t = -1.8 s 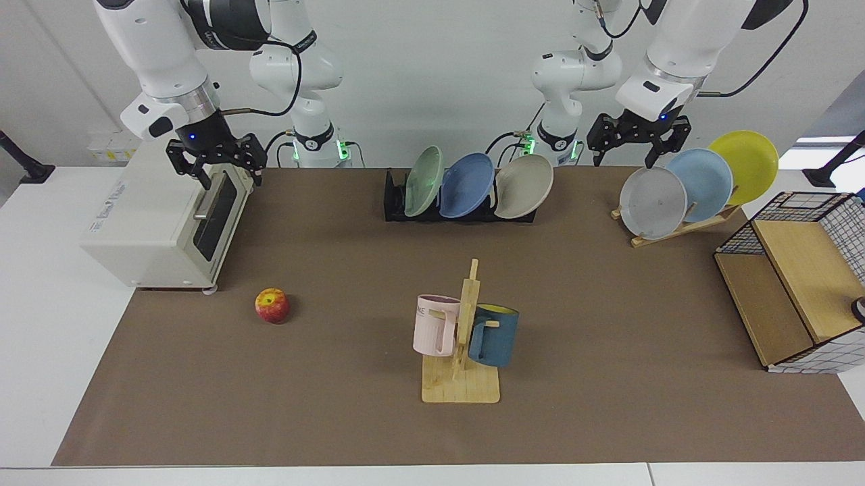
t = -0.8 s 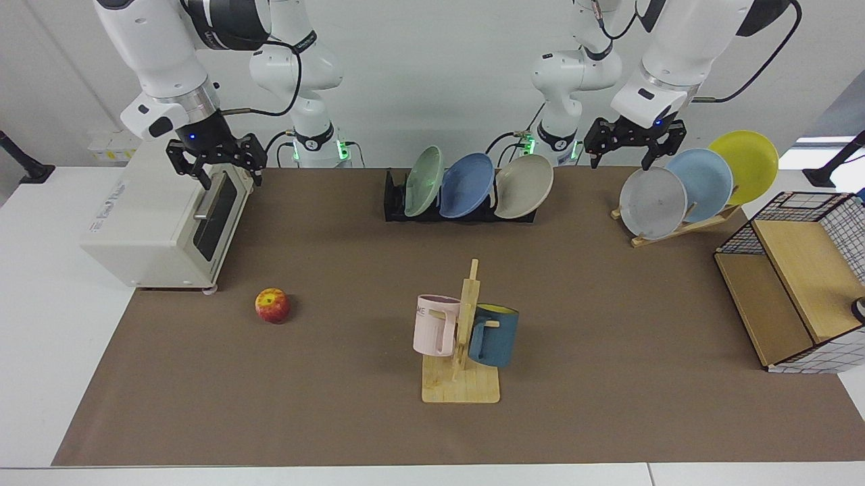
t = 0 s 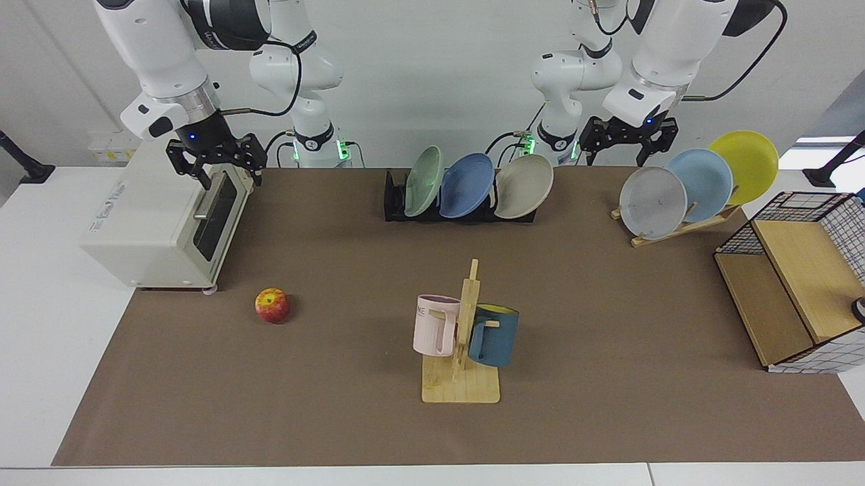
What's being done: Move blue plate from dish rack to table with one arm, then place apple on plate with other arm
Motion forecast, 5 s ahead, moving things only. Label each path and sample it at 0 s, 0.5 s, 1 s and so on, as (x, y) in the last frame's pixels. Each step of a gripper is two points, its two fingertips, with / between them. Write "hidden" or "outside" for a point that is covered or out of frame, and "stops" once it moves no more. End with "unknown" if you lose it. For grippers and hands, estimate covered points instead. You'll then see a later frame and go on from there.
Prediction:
blue plate: (466, 185) (466, 185) (466, 185) (466, 185) (465, 185) (469, 182) (488, 179) (497, 205) (486, 238) (468, 250) (466, 258)
robot's left gripper: (590, 164)/(636, 164) (529, 166)/(568, 172) (480, 169)/(515, 175) (470, 179)/(497, 182) (471, 186)/(489, 188) (480, 182)/(486, 183) (501, 170)/(507, 170) (522, 211)/(527, 211) (504, 246)/(509, 247) (488, 251)/(494, 251) (478, 247)/(504, 251)
robot's right gripper: (211, 188)/(258, 185) (211, 188)/(258, 185) (211, 188)/(258, 185) (209, 188)/(256, 185) (201, 212)/(250, 209) (242, 292)/(285, 287) (241, 313)/(281, 306) (250, 311)/(289, 305) (253, 316)/(291, 310) stops

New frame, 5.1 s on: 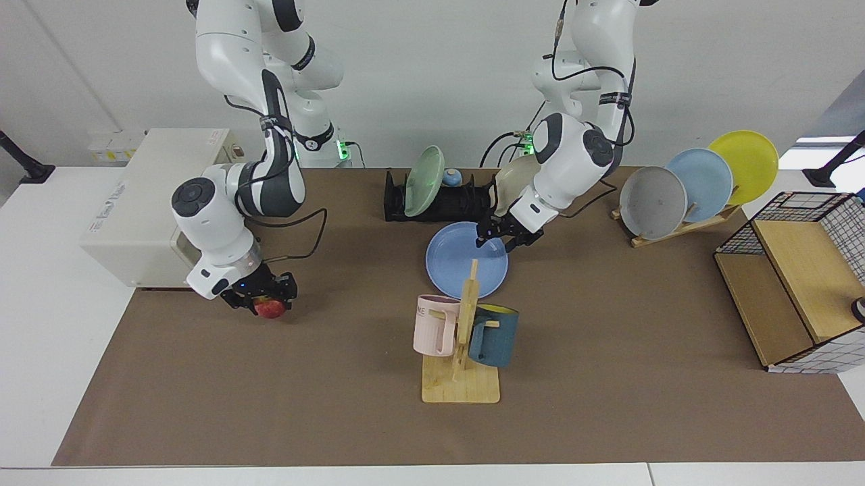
red apple: (269, 302) (316, 266) (399, 232) (446, 227) (462, 238) (468, 243) (469, 248) stops
robot's left gripper: (477, 246)/(504, 250) (532, 216)/(570, 221) (578, 174)/(624, 178) (583, 161)/(631, 166) (593, 164)/(641, 169) (593, 166)/(641, 170) (596, 166)/(644, 170) (597, 167)/(645, 169) (605, 160)/(654, 161) stops
robot's right gripper: (260, 312)/(290, 307) (305, 274)/(336, 270) (388, 238)/(417, 238) (440, 234)/(468, 233) (450, 241)/(477, 241) (456, 251)/(482, 251) (459, 257)/(485, 256) (454, 258)/(489, 257) (420, 256)/(459, 258) (323, 238)/(368, 235) (253, 213)/(300, 210)

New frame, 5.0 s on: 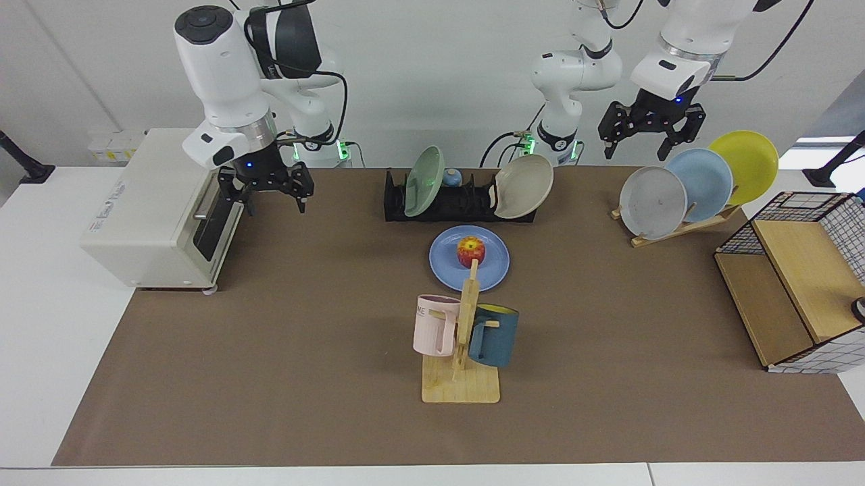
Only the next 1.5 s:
robot's right gripper: (252, 213)/(299, 210) (227, 183)/(275, 180) (225, 180)/(274, 177) (215, 180)/(263, 178)

